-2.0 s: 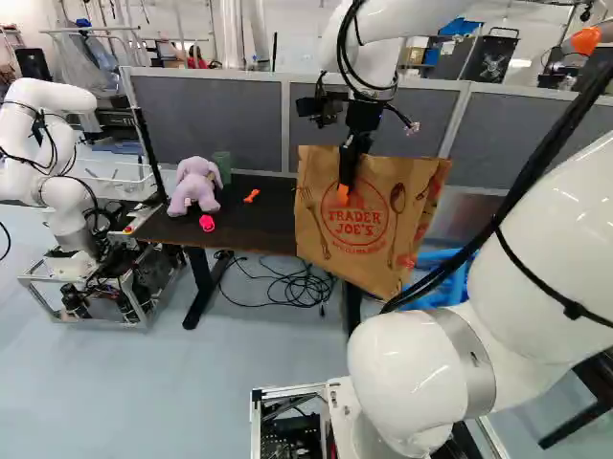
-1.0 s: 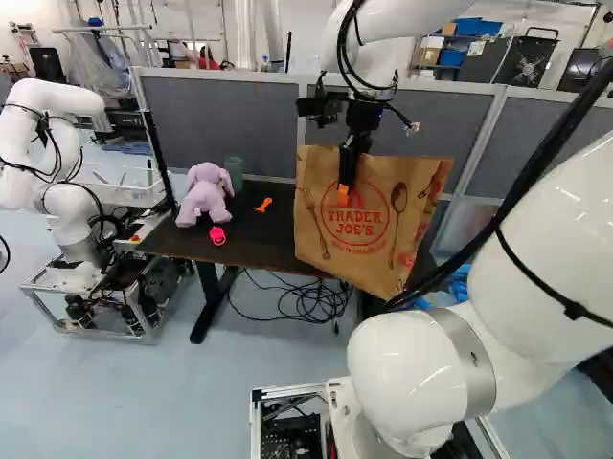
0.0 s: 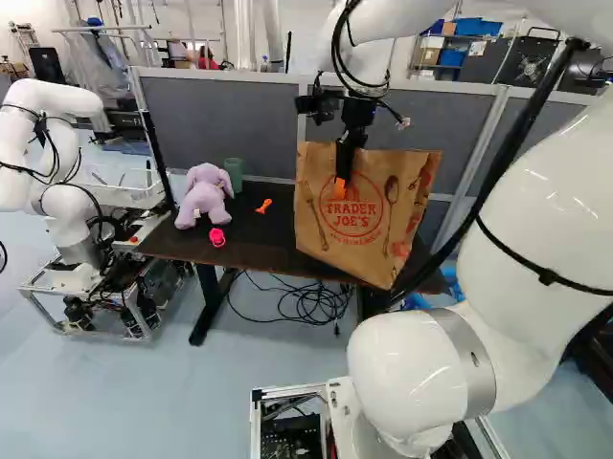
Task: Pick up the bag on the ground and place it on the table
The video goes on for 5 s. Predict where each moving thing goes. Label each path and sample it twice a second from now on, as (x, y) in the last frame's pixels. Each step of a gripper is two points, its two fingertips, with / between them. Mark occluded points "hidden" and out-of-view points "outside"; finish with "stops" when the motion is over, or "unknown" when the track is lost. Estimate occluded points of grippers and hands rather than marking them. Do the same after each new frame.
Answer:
brown paper bag: (362, 209) (360, 204) (355, 198) (343, 193) (330, 189) (327, 193) (324, 196) (321, 199) stops
robot's right gripper: (340, 195)/(341, 194) (340, 190)/(340, 189) (337, 185)/(337, 184) (325, 181)/(326, 180) (314, 177)/(315, 176) (312, 183)/(313, 182) (309, 187)/(310, 186) (308, 189)/(308, 189) (305, 190)/(311, 187) (298, 189)/(319, 178) (298, 187)/(319, 177)

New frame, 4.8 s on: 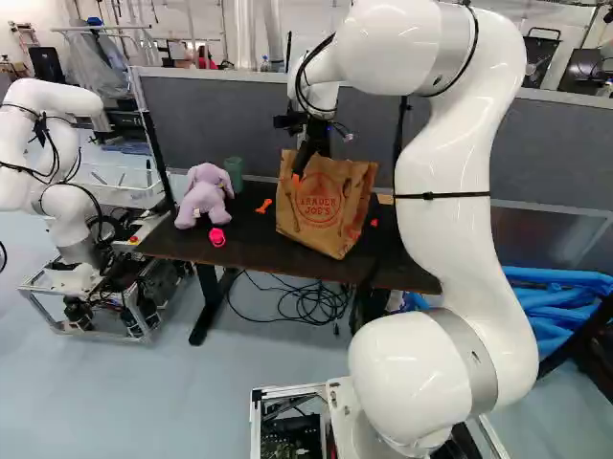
brown paper bag: (324, 202) (324, 202) (325, 203) (325, 203) (325, 203) (325, 203) (323, 200) (321, 195) (317, 186) (313, 178) (309, 170)
robot's right gripper: (298, 189)/(319, 178) (298, 182)/(320, 171) (299, 173)/(322, 163) (302, 166)/(324, 157) (306, 157)/(330, 149) (308, 149)/(332, 141) stops

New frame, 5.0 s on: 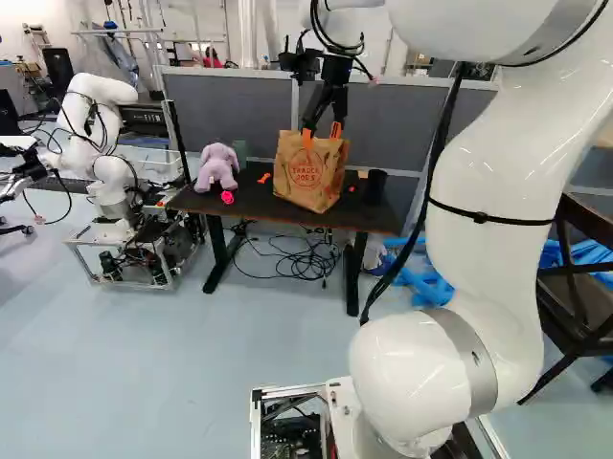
robot's right gripper: (308, 149)/(332, 141) (308, 149)/(332, 141) (308, 149)/(332, 141) (307, 151)/(332, 143) (307, 157)/(333, 147) (306, 165)/(334, 153) (306, 174)/(337, 160) (308, 182)/(340, 169) (310, 190)/(345, 179) (312, 195)/(349, 187) (314, 200)/(353, 194)

